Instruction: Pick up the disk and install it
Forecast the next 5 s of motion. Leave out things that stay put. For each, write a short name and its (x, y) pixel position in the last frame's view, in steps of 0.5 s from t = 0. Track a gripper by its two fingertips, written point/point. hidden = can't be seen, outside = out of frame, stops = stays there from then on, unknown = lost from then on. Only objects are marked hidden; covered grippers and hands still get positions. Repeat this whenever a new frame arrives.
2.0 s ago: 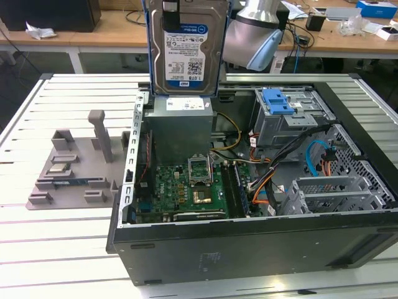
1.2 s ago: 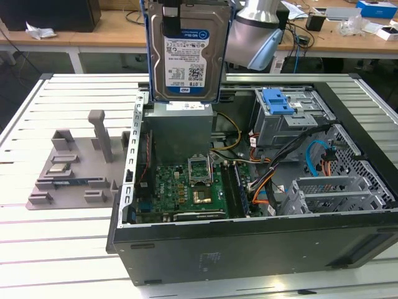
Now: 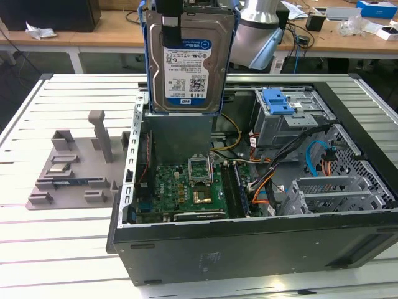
hard disk in blue caddy: (189, 62) (189, 65) (189, 69) (189, 73) (190, 77) (190, 81) (191, 85) (191, 90) (192, 94) (192, 99) (193, 103)
black two-finger gripper: (172, 47)/(173, 40) (172, 50)/(173, 43) (172, 54)/(173, 46) (172, 58)/(173, 50) (172, 62)/(173, 54) (172, 67)/(173, 58) (172, 72)/(173, 63) (172, 76)/(173, 67) (172, 81)/(173, 72) (171, 87)/(173, 77) (171, 93)/(172, 83)

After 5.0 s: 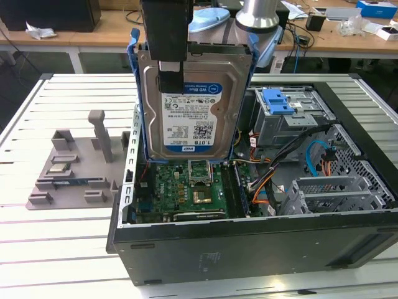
hard disk in blue caddy: (193, 103) (201, 110) (224, 109) (242, 109) (259, 109) (275, 109) (290, 109) (302, 109) (314, 109) (326, 109) (337, 109)
black two-finger gripper: (171, 93)/(172, 83) (180, 99)/(181, 89) (206, 99)/(206, 89) (227, 99)/(225, 89) (245, 99)/(243, 89) (263, 99)/(259, 89) (280, 99)/(275, 89) (294, 99)/(288, 89) (308, 99)/(301, 89) (321, 99)/(314, 89) (334, 99)/(326, 89)

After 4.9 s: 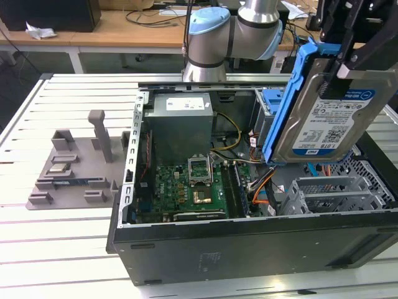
hard disk in blue caddy: (335, 109) (346, 109) (355, 109) (366, 109) (376, 110) (379, 113) (381, 117) (380, 120) (380, 124) (380, 127) (380, 130)
black two-finger gripper: (331, 99)/(323, 89) (343, 99)/(334, 89) (354, 99)/(345, 89) (367, 99)/(357, 89) (378, 100)/(367, 90) (380, 104)/(369, 93) (381, 108)/(371, 97) (381, 112)/(370, 101) (381, 115)/(370, 105) (381, 119)/(370, 109) (380, 123)/(370, 112)

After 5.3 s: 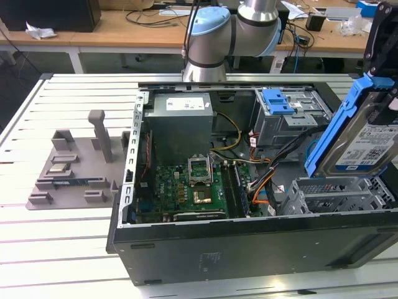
hard disk in blue caddy: (379, 132) (376, 137) (374, 139) (374, 140) (374, 141) (369, 146) (366, 149) (364, 151) (361, 155) (358, 158) (356, 162)
black two-finger gripper: (379, 125)/(368, 114) (376, 129)/(365, 119) (374, 132)/(364, 121) (373, 133)/(363, 122) (374, 134)/(364, 123) (369, 139)/(359, 128) (366, 142)/(357, 132) (364, 145)/(355, 135) (361, 149)/(352, 139) (358, 153)/(349, 143) (355, 158)/(347, 147)

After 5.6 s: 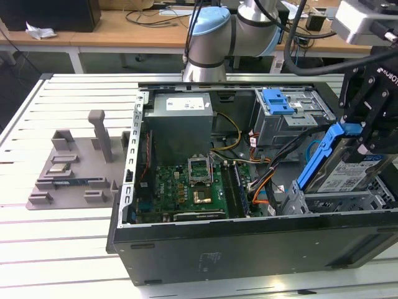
hard disk in blue caddy: (352, 166) (350, 168) (340, 181) (324, 200) stops
black two-finger gripper: (351, 163)/(343, 152) (350, 165)/(342, 154) (349, 166)/(337, 157) (348, 165)/(330, 160) (350, 163)/(334, 158) (351, 160)/(339, 155) (353, 158)/(344, 153) (354, 155)/(349, 150) (357, 151)/(352, 146) (359, 147)/(354, 142) (362, 142)/(357, 138)

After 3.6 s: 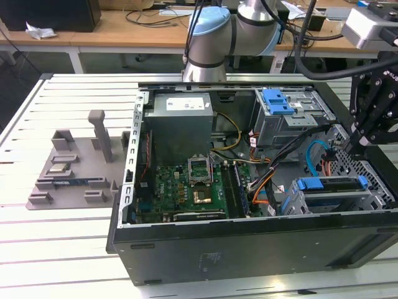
black two-finger gripper: (354, 154)/(349, 149) (357, 150)/(352, 146) (360, 146)/(355, 142) (362, 142)/(358, 138) (363, 138)/(358, 134) (360, 135)/(356, 131) (357, 130)/(352, 127) (354, 127)/(349, 124) (353, 128)/(348, 123) (355, 133)/(345, 120) (353, 139)/(341, 124)

